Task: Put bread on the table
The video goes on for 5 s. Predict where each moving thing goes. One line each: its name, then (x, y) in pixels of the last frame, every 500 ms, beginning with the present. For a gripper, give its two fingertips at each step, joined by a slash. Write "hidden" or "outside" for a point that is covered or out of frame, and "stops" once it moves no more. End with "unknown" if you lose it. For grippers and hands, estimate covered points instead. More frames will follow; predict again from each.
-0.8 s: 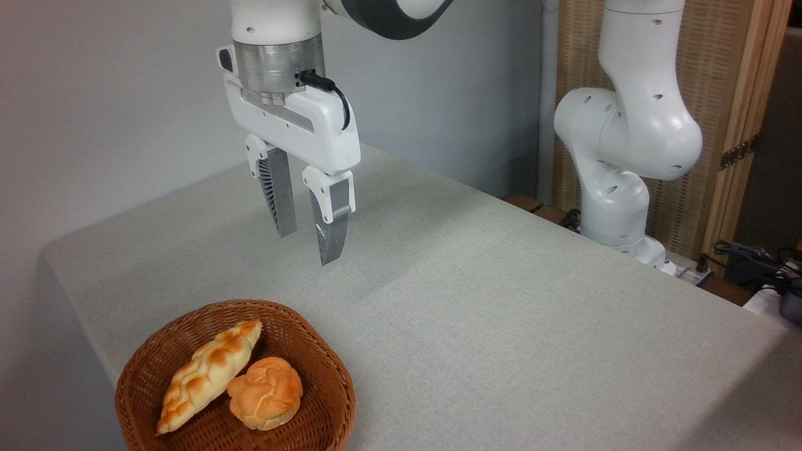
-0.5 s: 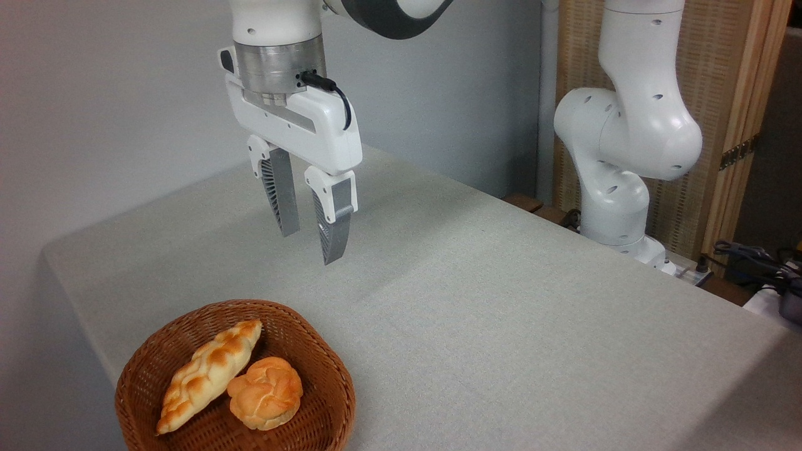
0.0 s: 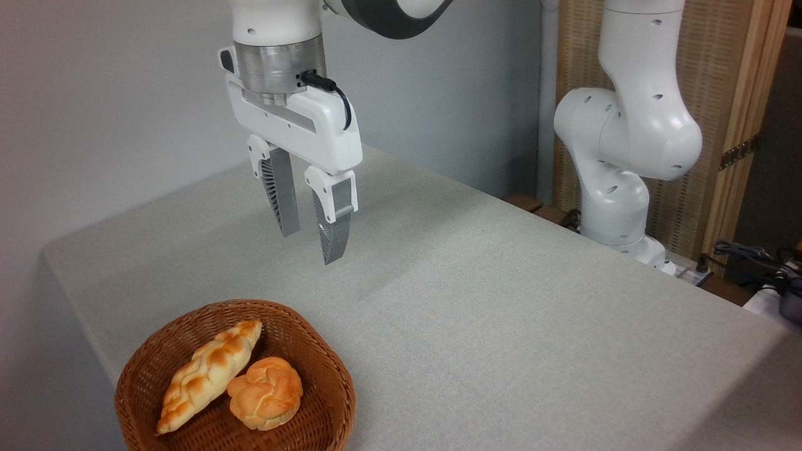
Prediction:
round bread roll: (264, 393) (264, 393) (264, 393) (264, 393) (266, 397) (265, 396) (261, 395) (264, 361) (294, 334) (340, 327) (377, 321)
robot gripper: (291, 234)/(333, 262) (290, 233)/(332, 261) (268, 262)/(312, 294) (256, 321)/(289, 361) (266, 372)/(282, 413) (269, 379)/(283, 420) (268, 379)/(280, 420) (268, 342)/(286, 379) (295, 315)/(320, 347) (338, 309)/(368, 337) (372, 304)/(406, 328)

